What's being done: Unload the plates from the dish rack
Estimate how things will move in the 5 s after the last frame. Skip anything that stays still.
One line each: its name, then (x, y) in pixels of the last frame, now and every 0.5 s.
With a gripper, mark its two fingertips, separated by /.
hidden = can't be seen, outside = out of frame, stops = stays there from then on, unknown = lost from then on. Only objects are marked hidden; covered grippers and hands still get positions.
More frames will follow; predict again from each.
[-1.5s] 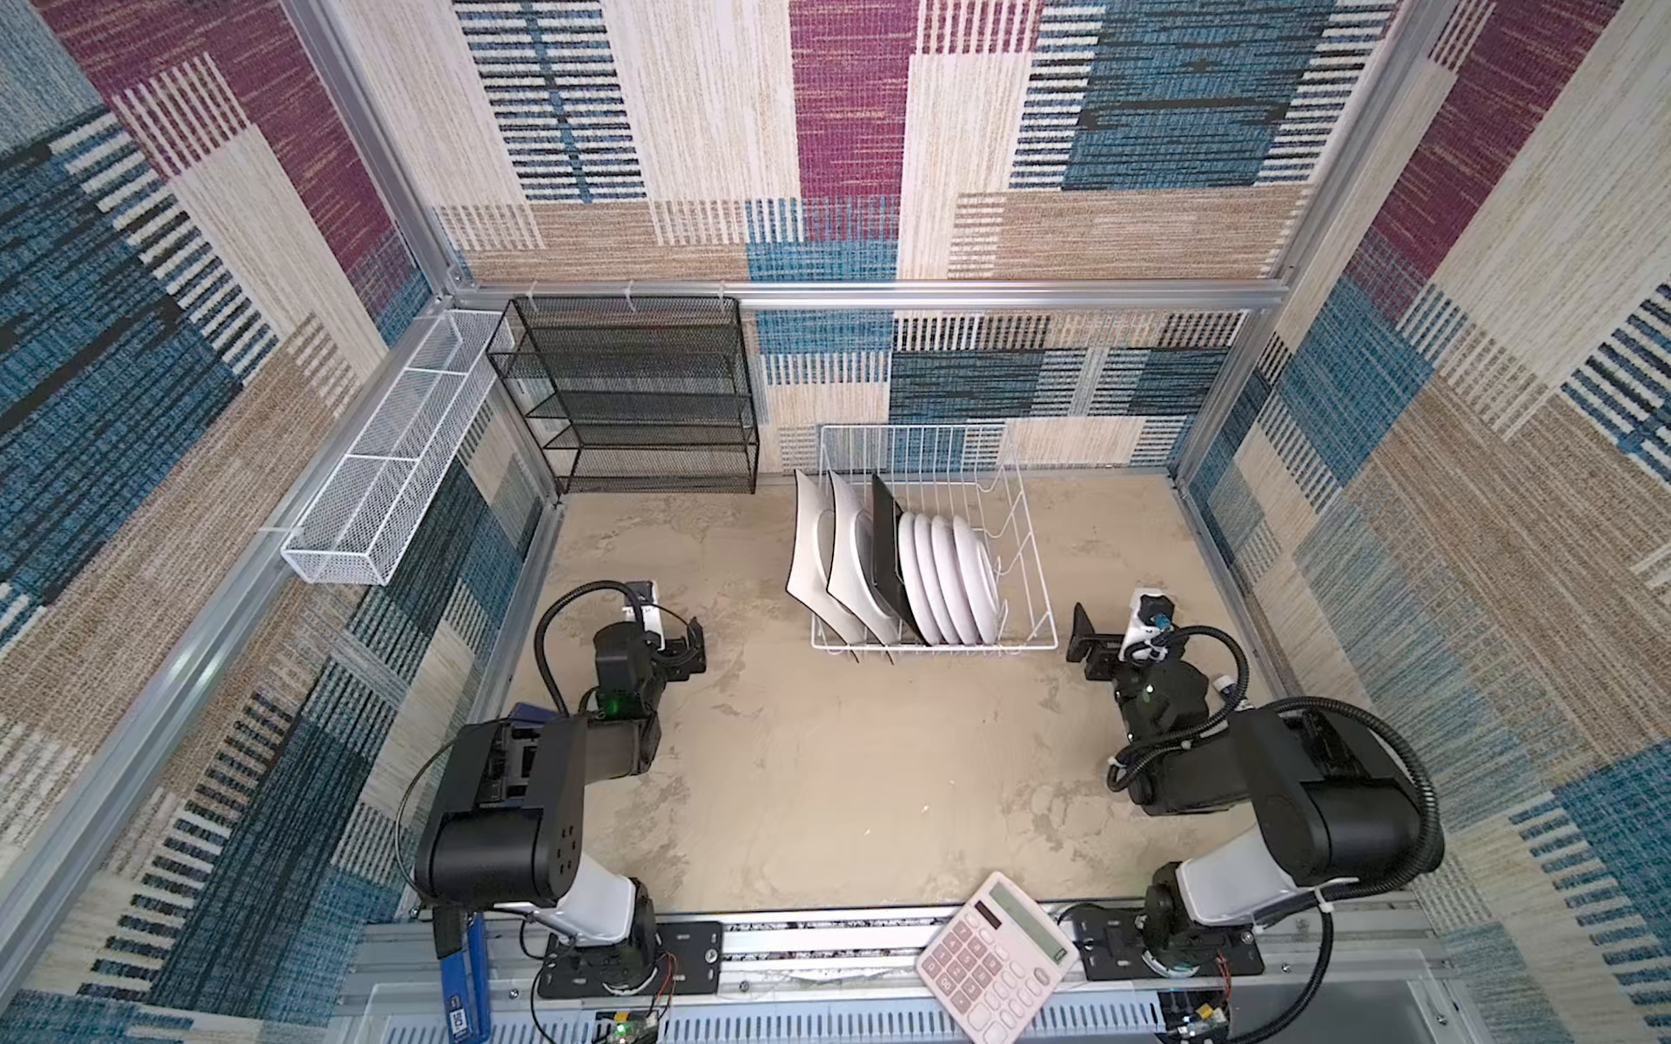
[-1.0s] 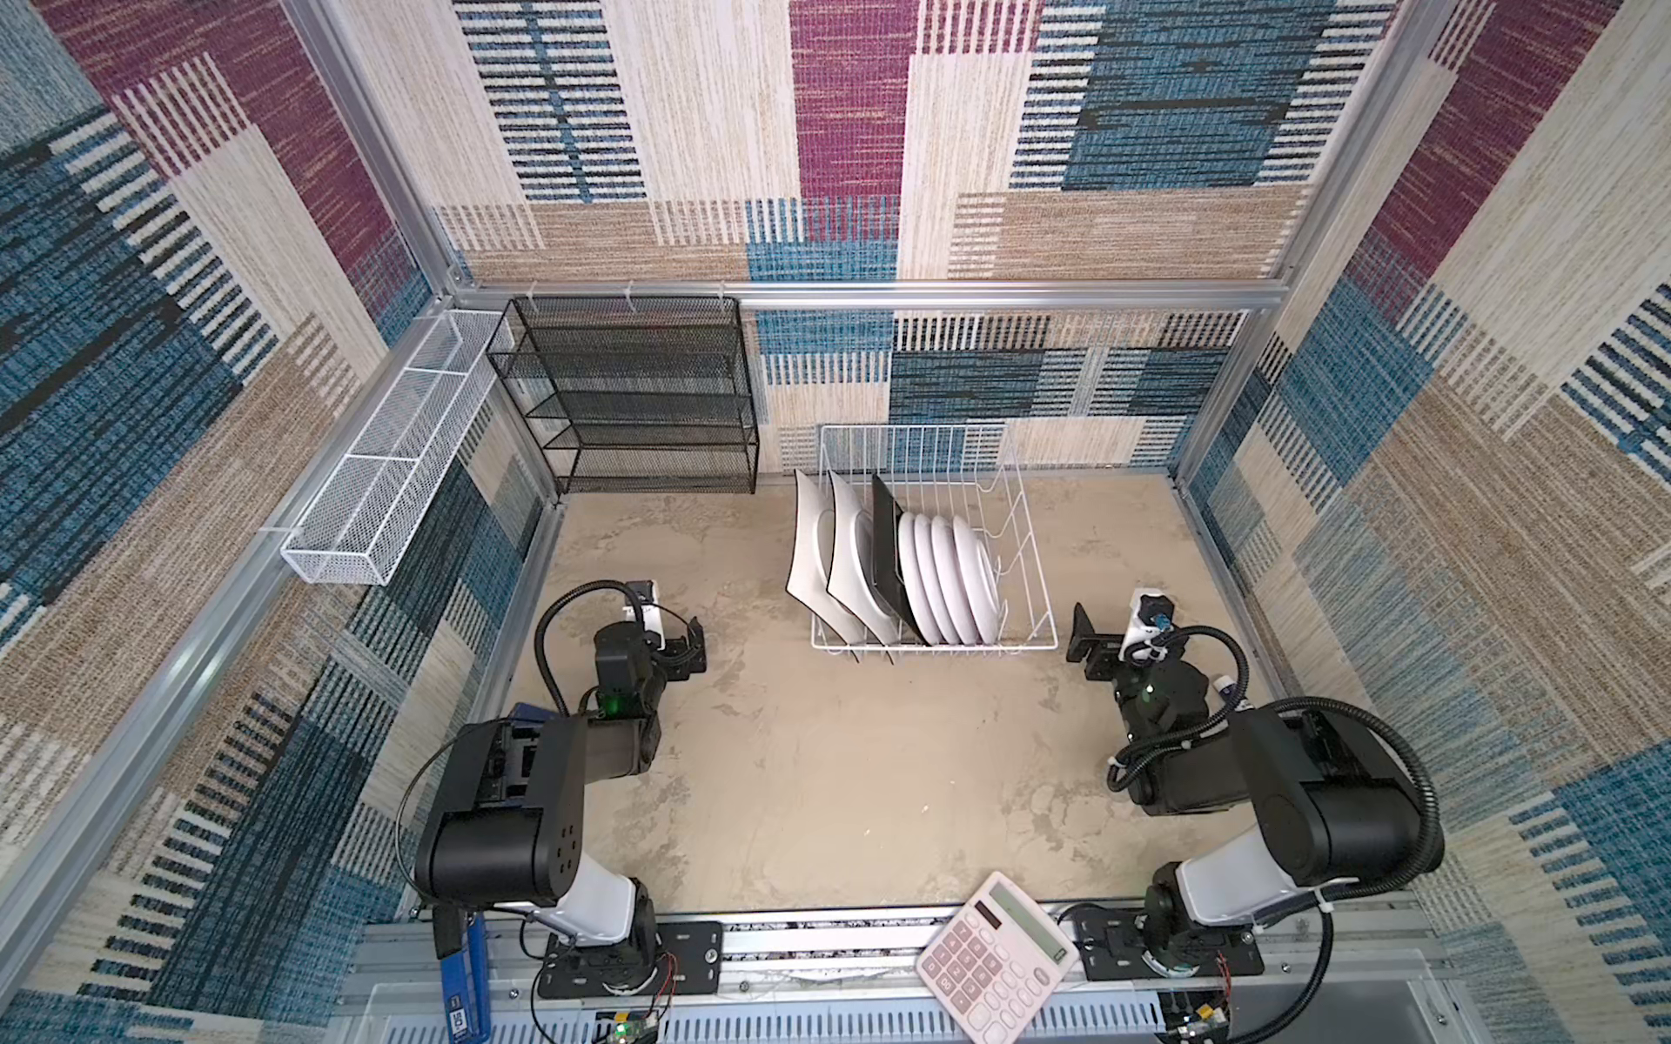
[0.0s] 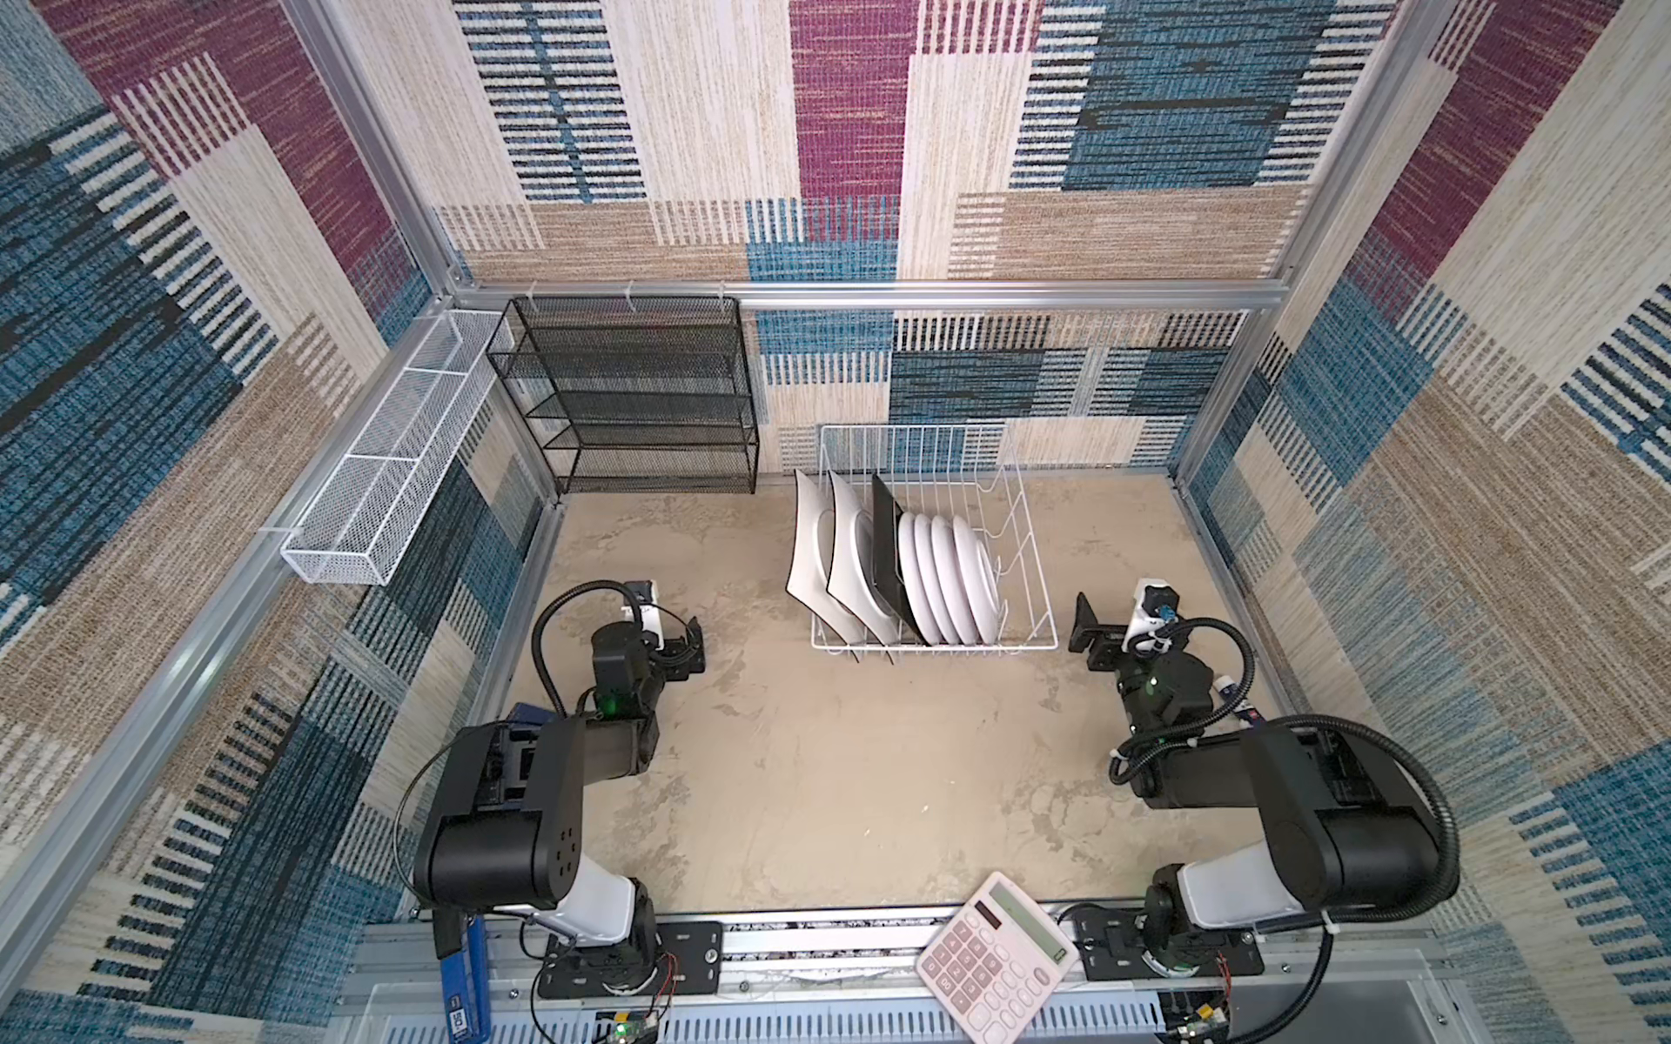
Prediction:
robot's left gripper: (630, 624)/(692, 622) (619, 560)/(688, 562) (634, 512)/(705, 519) (724, 530)/(781, 530) (786, 529)/(824, 526) (806, 544)/(836, 539) (813, 550)/(836, 546) (820, 551)/(835, 547) stops
robot's right gripper: (1082, 596)/(1151, 599) (1095, 564)/(1168, 568) (1070, 543)/(1140, 536) (1009, 540)/(1062, 513) (993, 550)/(1042, 521) stops

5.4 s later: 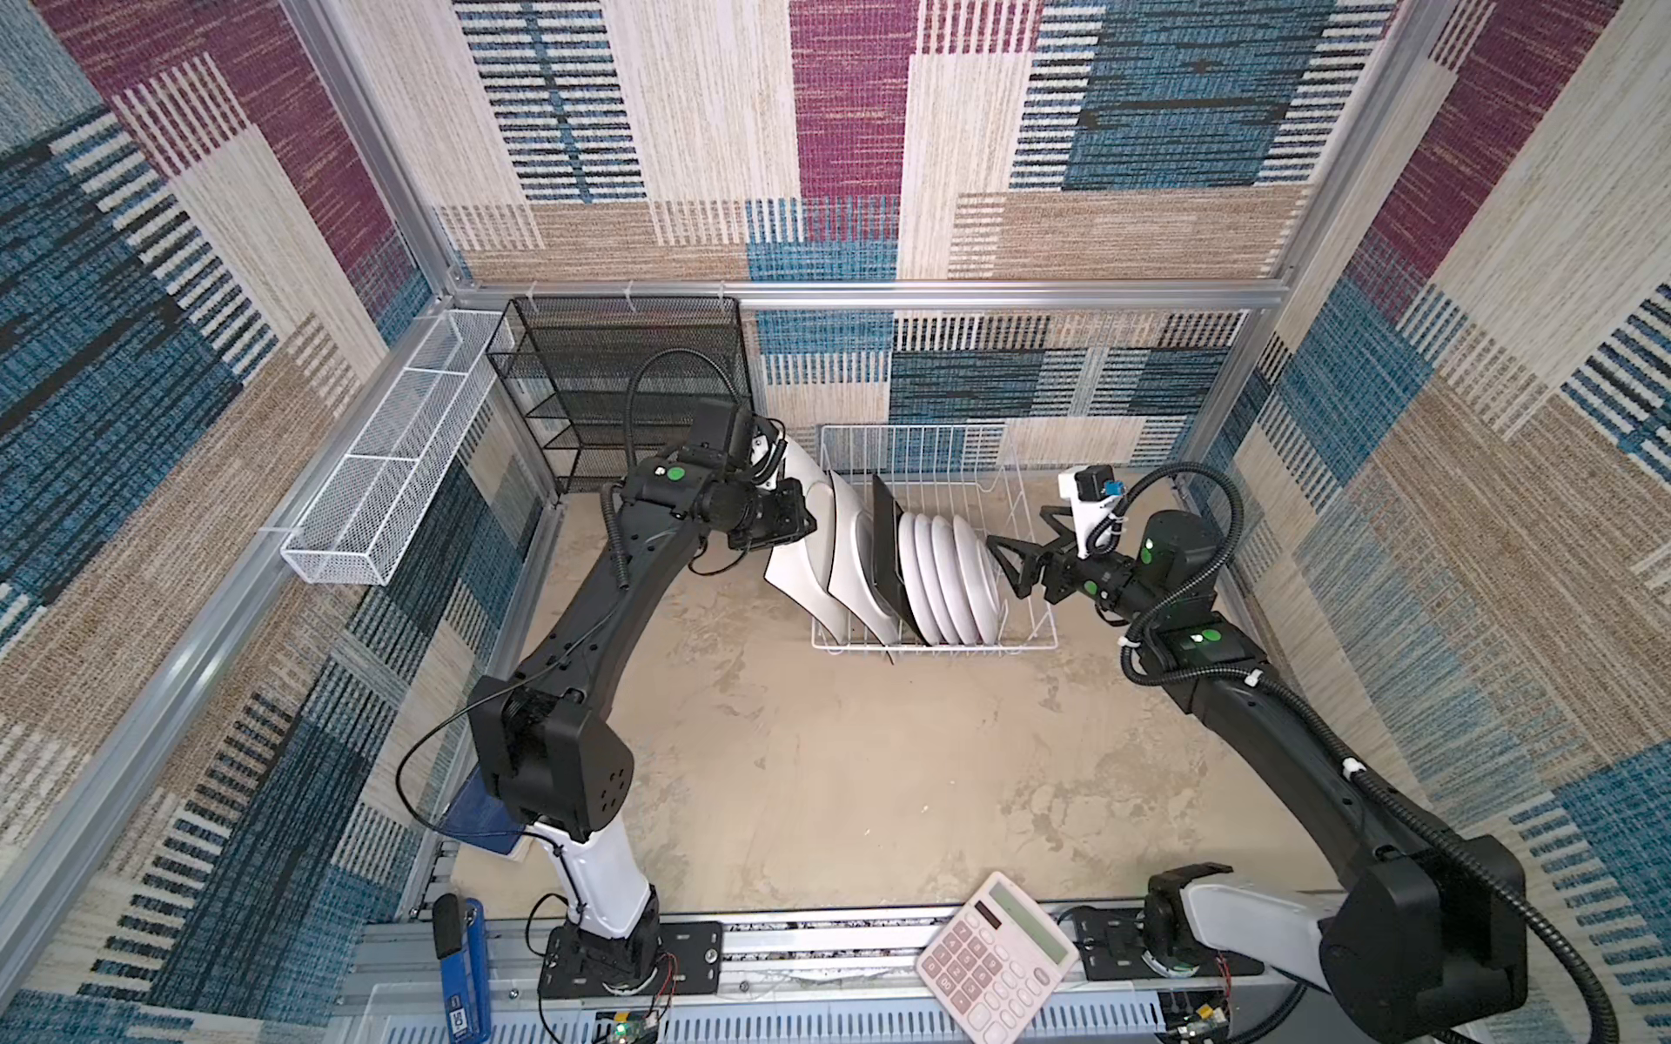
white square plate: (804, 540) (781, 506) (771, 477) (783, 472) (810, 485) (836, 498) (841, 493) (843, 487) (872, 471) (886, 466) (893, 465)
robot's left gripper: (808, 527)/(816, 525) (779, 501)/(788, 501) (750, 492)/(760, 495) (772, 511)/(779, 520) (809, 531)/(813, 541) (825, 535)/(827, 544) (830, 527)/(832, 535) (828, 524)/(829, 532) (802, 491)/(828, 543) (767, 449)/(826, 503) (781, 471)/(822, 478)
robot's right gripper: (988, 540)/(1039, 513) (984, 528)/(1032, 502) (972, 474)/(1012, 473) (958, 440)/(982, 464) (919, 439)/(939, 468) (890, 471)/(908, 495) (875, 486)/(886, 501) (882, 491)/(886, 498) (916, 465)/(919, 472) (940, 463)/(943, 468) (942, 467)/(945, 471)

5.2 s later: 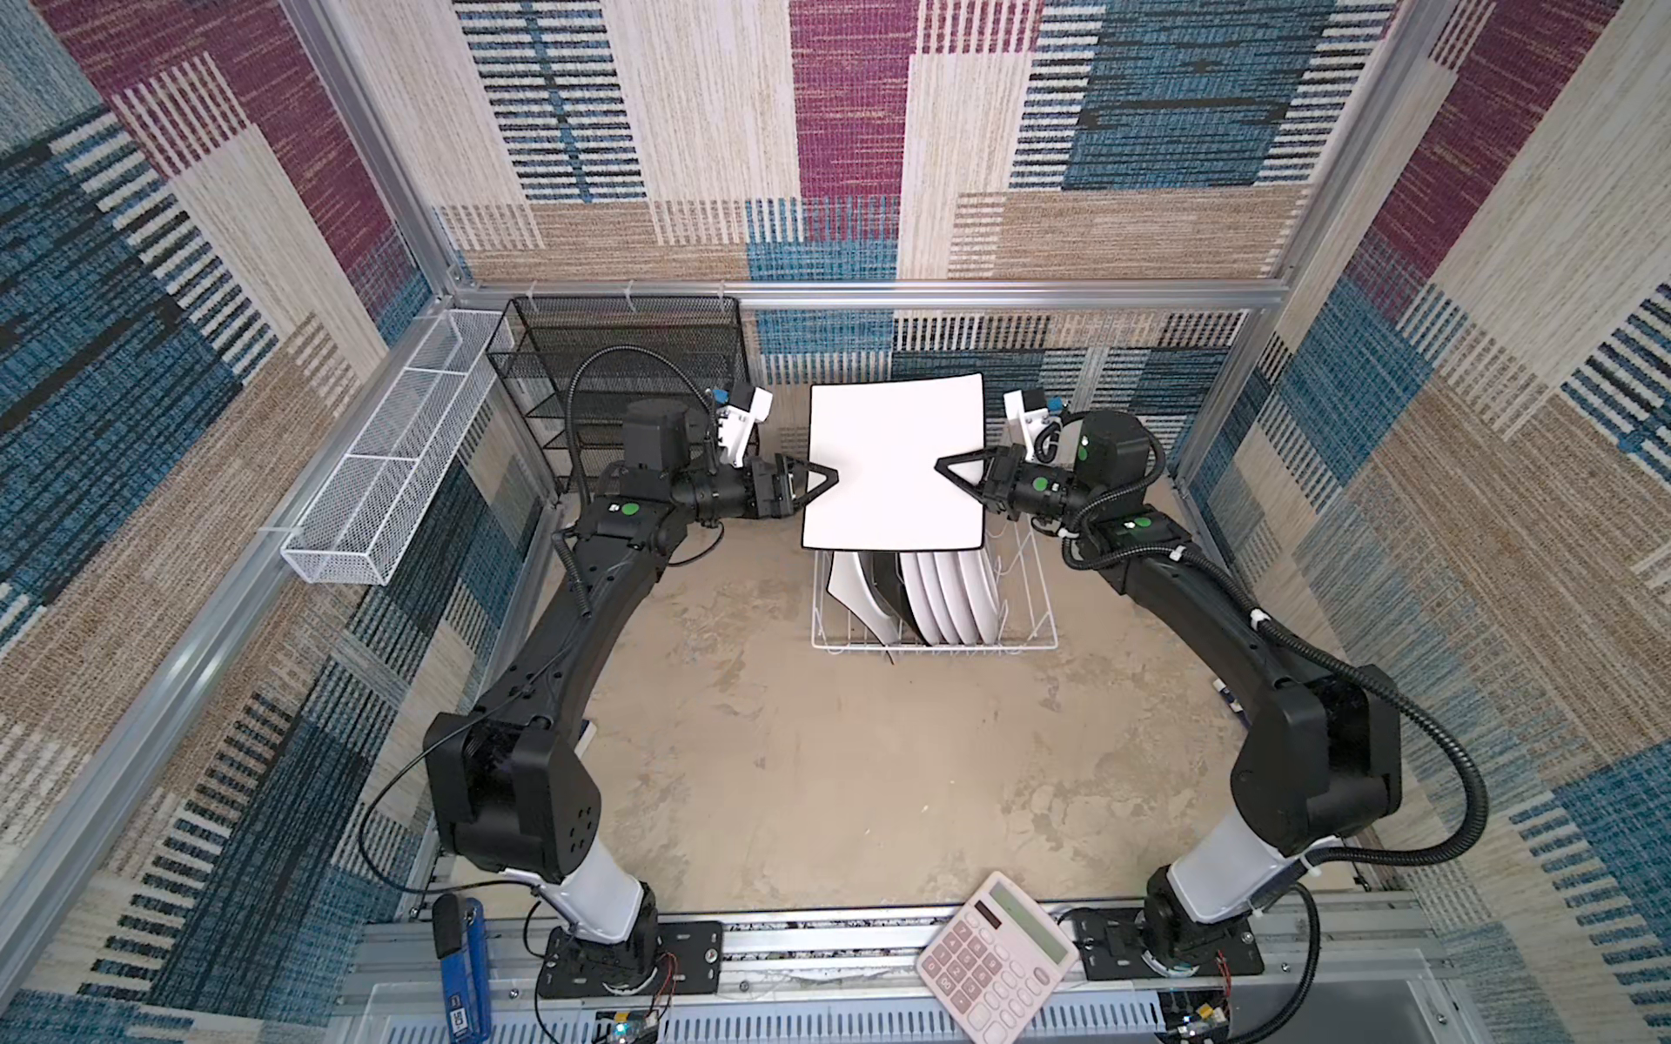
white square plate: (895, 465) (890, 465) (888, 467) (875, 480) (872, 473) (869, 474) (858, 469) (815, 453) (739, 466) (706, 510) (699, 551)
robot's left gripper: (803, 478)/(835, 476) (820, 480)/(842, 470) (788, 486)/(818, 478) (806, 488)/(829, 476) (827, 480)/(835, 477) (829, 477)/(831, 476) (816, 469)/(818, 467) (773, 446)/(778, 445) (698, 460)/(706, 461) (670, 511)/(677, 512) (666, 542)/(672, 541)
robot's right gripper: (938, 463)/(941, 467) (931, 461)/(933, 464) (935, 457)/(937, 460) (917, 472)/(919, 475) (911, 469)/(912, 472) (911, 472)/(911, 476) (913, 446)/(927, 459) (929, 458)/(964, 444) (904, 519)/(950, 470) (888, 553)/(931, 500) (882, 567)/(924, 516)

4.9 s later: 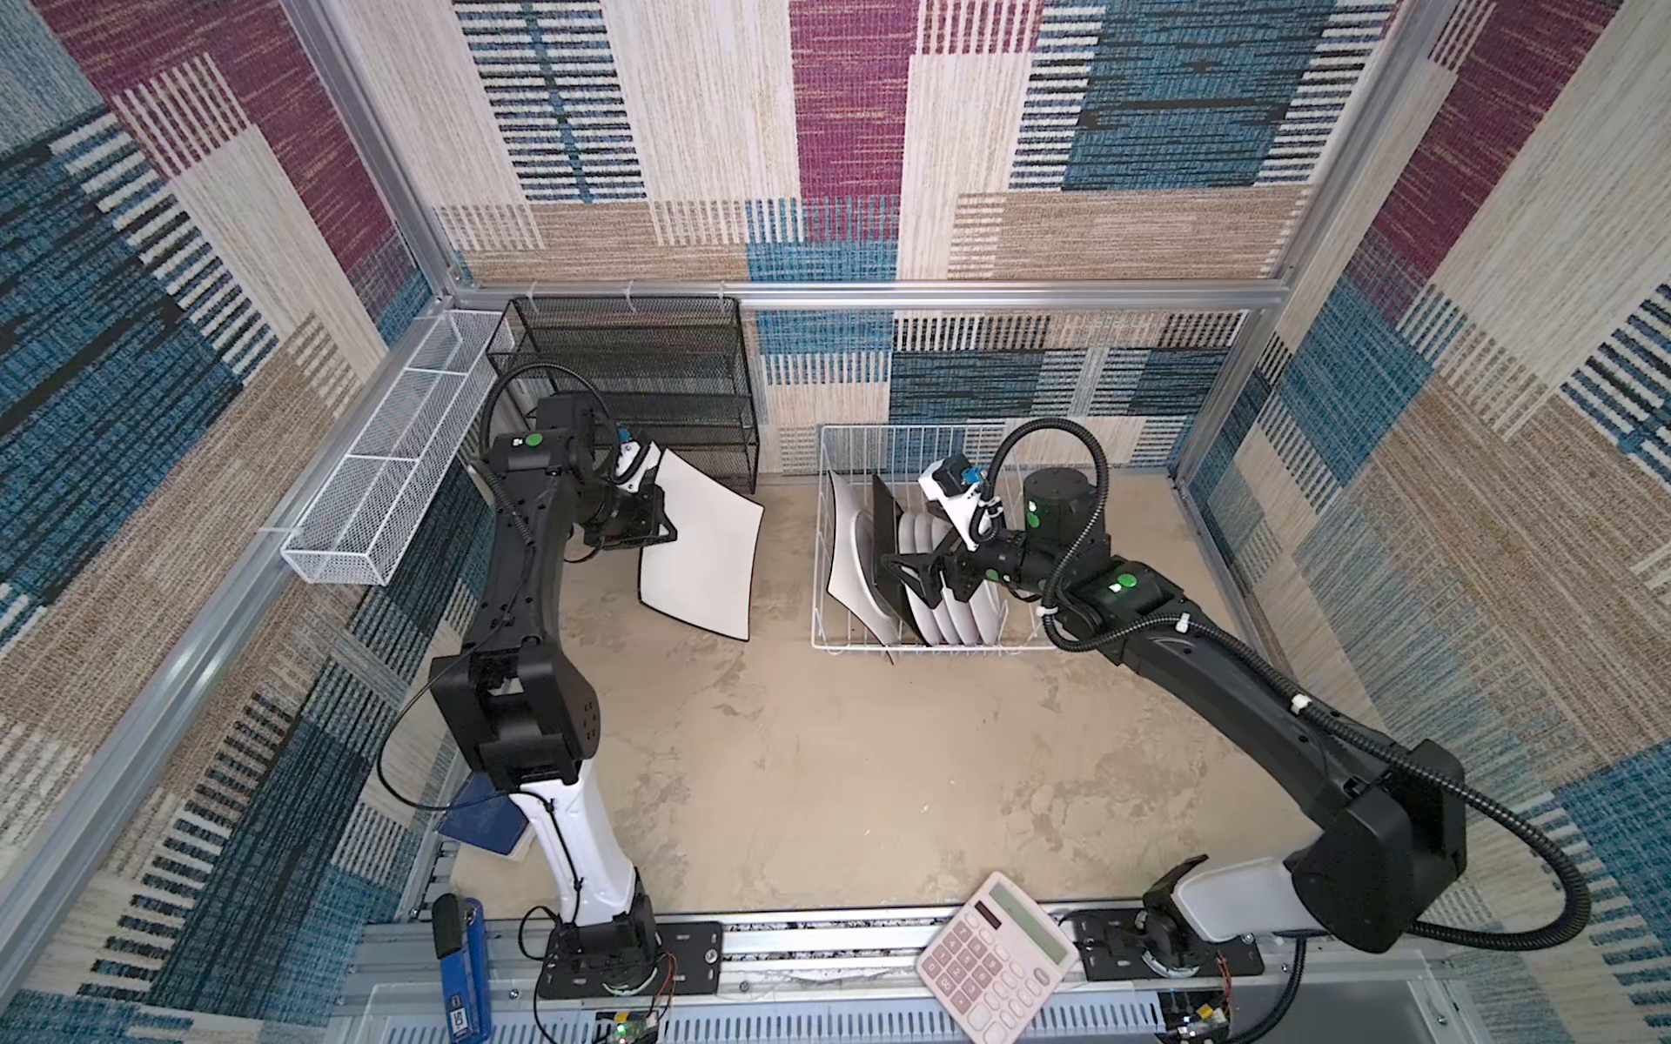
white square plate: (697, 545) (704, 573) (709, 581) (708, 584) (702, 591) stops
robot's left gripper: (669, 536)/(675, 536) (675, 568)/(681, 566) (678, 578)/(682, 575) (674, 581)/(679, 576) (655, 598)/(669, 589) (641, 602)/(664, 589) (639, 555)/(668, 542) (712, 504)/(743, 497) (805, 518)/(839, 516) (825, 544)/(858, 542) (842, 542)/(864, 539)
robot's right gripper: (883, 560)/(926, 509) (884, 571)/(927, 520) (883, 569)/(927, 520) (885, 572)/(929, 524) (887, 570)/(931, 522) (891, 573)/(936, 525) (898, 558)/(949, 513) (901, 534)/(957, 494) (900, 522)/(958, 489) (902, 523)/(960, 492) (899, 533)/(955, 504)

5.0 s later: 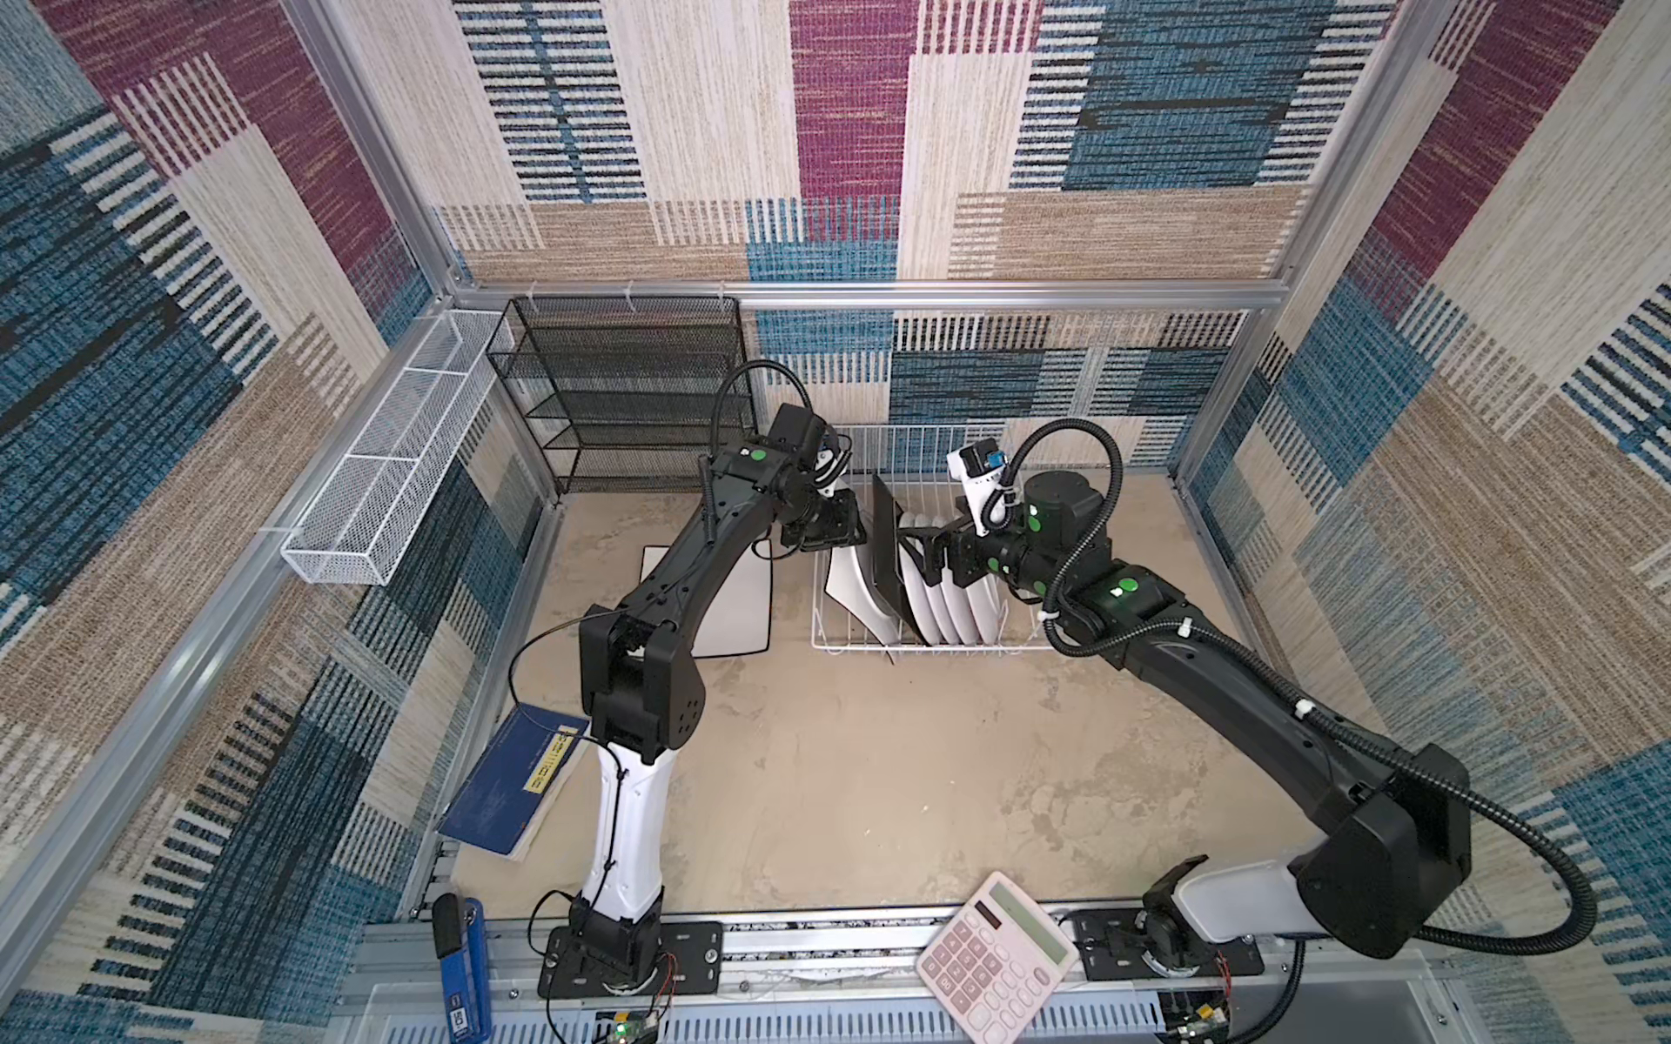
white square plate: (856, 561) (856, 561) (849, 561) (849, 561) (856, 561) (852, 547) (841, 531) (816, 500) (803, 488) (817, 487) (827, 495)
robot's left gripper: (841, 542)/(863, 539) (844, 550)/(866, 546) (855, 551)/(863, 549) (855, 553)/(863, 551) (857, 552)/(864, 549) (855, 528)/(863, 525) (838, 514)/(847, 512) (813, 494)/(822, 493) (793, 505)/(802, 510) (796, 511)/(802, 520) (816, 528)/(819, 536)
robot's right gripper: (899, 533)/(955, 503) (895, 531)/(951, 502) (895, 534)/(951, 505) (899, 531)/(956, 501) (905, 530)/(963, 500) (906, 529)/(965, 499) (906, 527)/(963, 498) (905, 526)/(960, 499) (934, 496)/(972, 493) (922, 471)/(939, 495) (885, 467)/(903, 497)

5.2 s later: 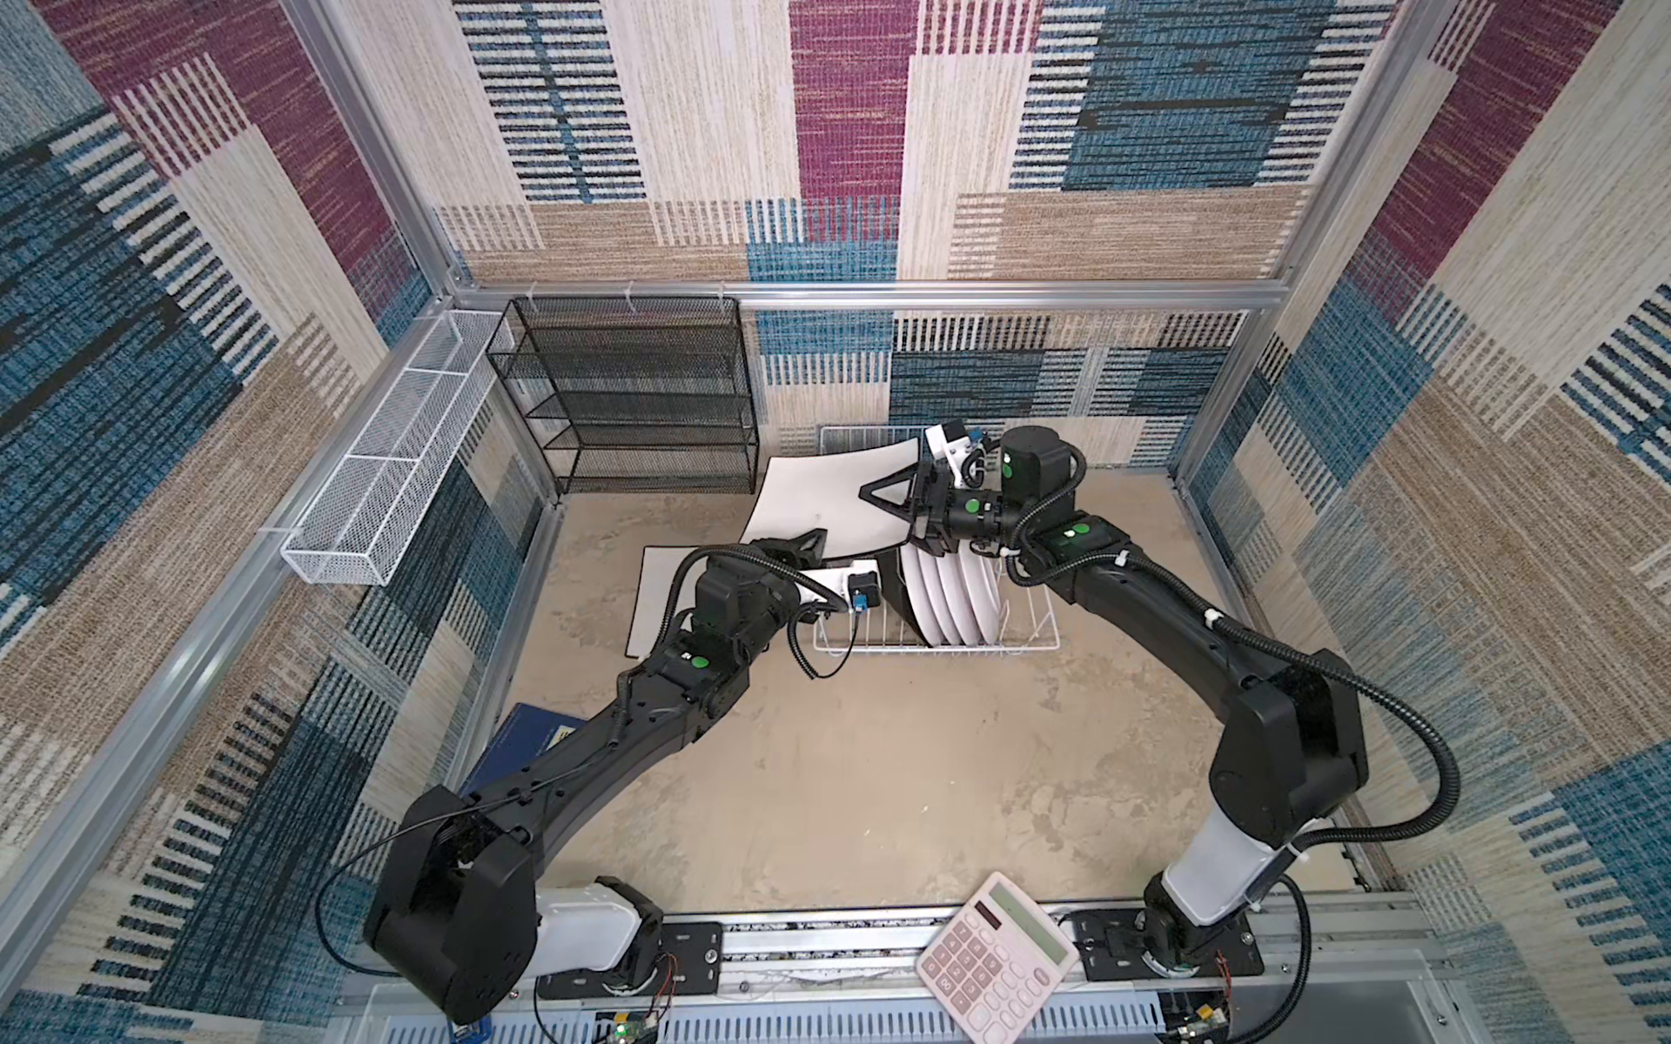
white square plate: (830, 501) (835, 498) (842, 491) (902, 464) (915, 455) (893, 465) (879, 469) (875, 474) (871, 478) (858, 477) (802, 462)
robot's left gripper: (821, 530)/(823, 538) (822, 528)/(823, 536) (819, 508)/(827, 538) (803, 492)/(837, 543) (754, 422)/(810, 451) (795, 464)/(817, 454) (819, 484)/(833, 470) (831, 492)/(835, 487) (831, 497)/(833, 494) (811, 488)/(814, 486) (751, 474)/(757, 471)
robot's right gripper: (863, 491)/(882, 519) (869, 517)/(874, 525) (881, 508)/(884, 514) (937, 483)/(940, 489) (950, 476)/(953, 480) (932, 482)/(934, 486) (921, 486)/(923, 490) (913, 491)/(915, 495) (914, 500)/(917, 507) (932, 465)/(956, 473) (928, 481)/(971, 455)

